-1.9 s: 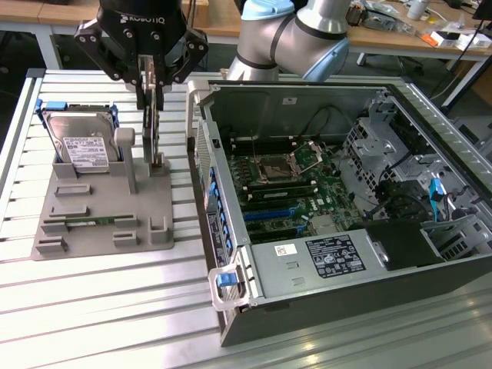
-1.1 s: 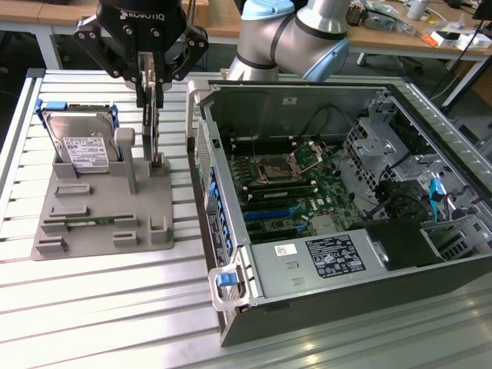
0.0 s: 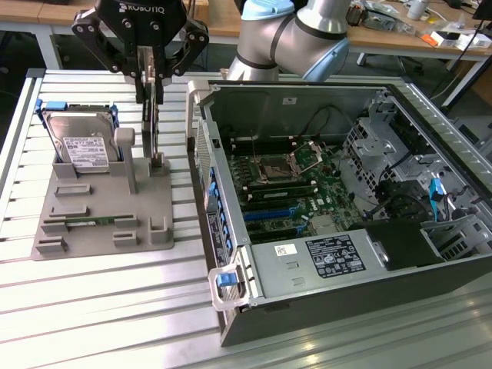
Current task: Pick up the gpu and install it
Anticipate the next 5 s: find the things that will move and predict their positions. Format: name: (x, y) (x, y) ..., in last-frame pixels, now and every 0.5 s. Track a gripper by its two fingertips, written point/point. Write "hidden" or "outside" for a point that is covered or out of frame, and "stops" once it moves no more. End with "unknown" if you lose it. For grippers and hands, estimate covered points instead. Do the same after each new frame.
graphics card with black fan: (149, 105) (149, 101) (149, 100) (149, 98) (148, 95) (148, 91) (158, 91) (168, 91) (176, 91) (185, 91) (193, 91)
gripper: (159, 99)/(145, 99) (159, 97)/(145, 97) (159, 95)/(145, 94) (159, 93)/(145, 93) (159, 91)/(145, 90) (159, 87)/(144, 87) (170, 87)/(156, 87) (176, 87)/(163, 87) (182, 87)/(168, 87) (194, 87)/(180, 87) (200, 87)/(186, 87)

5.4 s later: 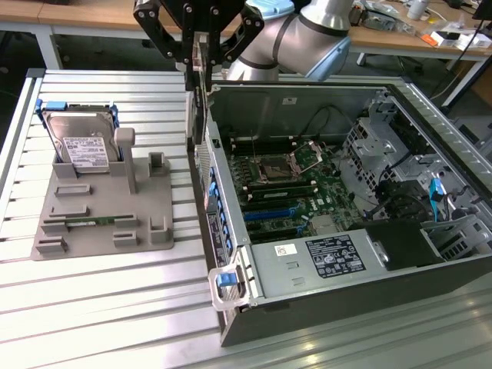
graphics card with black fan: (200, 91) (209, 93) (218, 94) (224, 94) (233, 95) (239, 95) (246, 95) (254, 95) (262, 95) (270, 96) (276, 96)
gripper: (207, 87)/(193, 87) (217, 87)/(204, 87) (223, 87)/(210, 87) (230, 87)/(218, 87) (239, 87)/(226, 87) (247, 87)/(235, 87) (254, 87)/(242, 87) (262, 87)/(250, 87) (270, 87)/(258, 87) (278, 87)/(266, 87) (283, 87)/(271, 87)

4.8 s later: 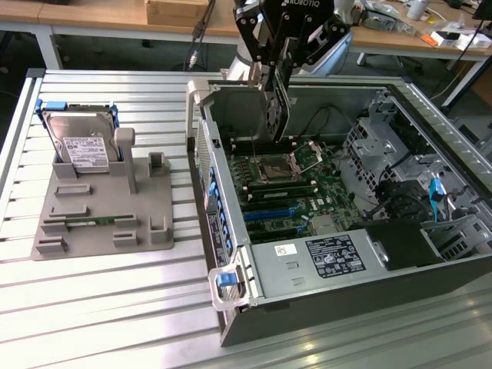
graphics card with black fan: (274, 96) (279, 96) (283, 96) (287, 96) (291, 96) (300, 96) (311, 96) (321, 95) (329, 95) (335, 95) (340, 95)
gripper: (281, 87)/(269, 87) (285, 87)/(273, 87) (288, 87)/(276, 87) (294, 88)/(282, 87) (299, 88)/(288, 87) (309, 88)/(298, 87) (319, 88)/(308, 87) (330, 88)/(319, 87) (336, 88)/(325, 87) (342, 88)/(332, 87) (350, 88)/(339, 87)

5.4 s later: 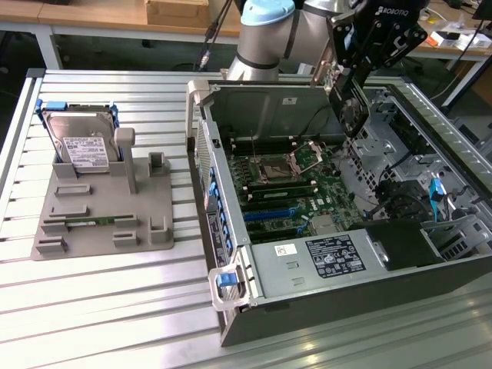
graphics card with black fan: (345, 95) (350, 94) (355, 94) (361, 94) (367, 94) (371, 96) (371, 100) (363, 104) (357, 108) stops
gripper: (354, 88)/(344, 87) (359, 88)/(349, 87) (364, 88)/(354, 87) (370, 88)/(360, 88) (377, 88)/(367, 88) (381, 90)/(371, 89) (380, 95)/(371, 95) (369, 99)/(359, 99) (367, 104)/(356, 103) stops

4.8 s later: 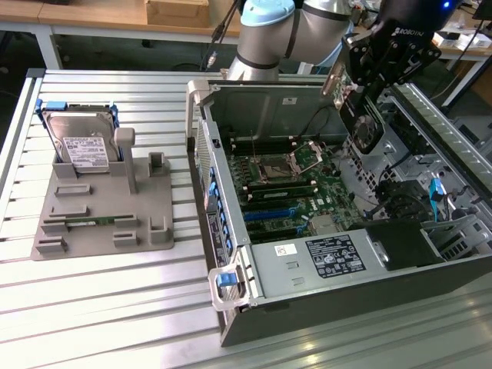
graphics card with black fan: (357, 108) (355, 108) (352, 108) (349, 108) (346, 108) (343, 108) (342, 108) (340, 109) stops
gripper: (366, 103)/(356, 103) (364, 103)/(355, 104) (362, 102)/(355, 105) (360, 102)/(354, 106) (359, 101)/(354, 106) (357, 101)/(354, 107) (356, 101)/(354, 108) stops

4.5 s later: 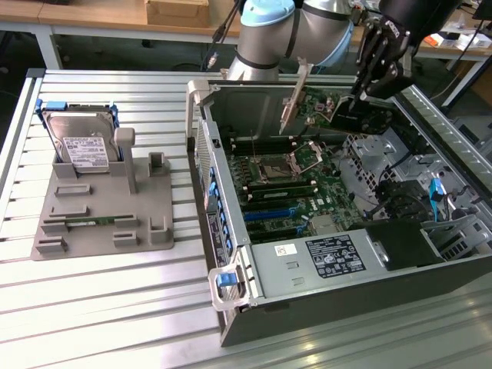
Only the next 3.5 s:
graphics card with black fan: (338, 110) (338, 110) (338, 112) (338, 113) (339, 115) (340, 117) (341, 119) (342, 121)

